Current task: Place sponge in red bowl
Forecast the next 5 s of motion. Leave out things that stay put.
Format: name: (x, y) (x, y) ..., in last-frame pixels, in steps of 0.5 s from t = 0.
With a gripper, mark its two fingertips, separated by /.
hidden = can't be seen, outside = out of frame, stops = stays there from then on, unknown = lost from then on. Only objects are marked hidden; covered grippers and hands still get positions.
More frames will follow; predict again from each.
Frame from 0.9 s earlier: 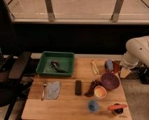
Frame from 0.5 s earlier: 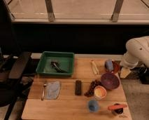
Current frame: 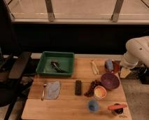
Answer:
robot's right gripper: (122, 78)/(121, 65) (122, 78)/(121, 65) (122, 78)/(121, 65) (122, 75)/(123, 62) (119, 65)/(124, 55) (112, 63)/(117, 54) (111, 63)/(116, 54) (110, 66)/(115, 57) (108, 67)/(114, 59) (106, 66)/(112, 58) (106, 66)/(111, 59)

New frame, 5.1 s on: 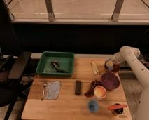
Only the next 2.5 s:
blue sponge: (109, 65) (110, 62) (111, 55) (113, 50) (114, 53) (115, 58)
robot's right gripper: (106, 65)/(111, 60) (110, 60)/(110, 59) (111, 53)/(111, 52) (113, 48)/(114, 47) (114, 50)/(114, 50) (113, 57)/(115, 55)

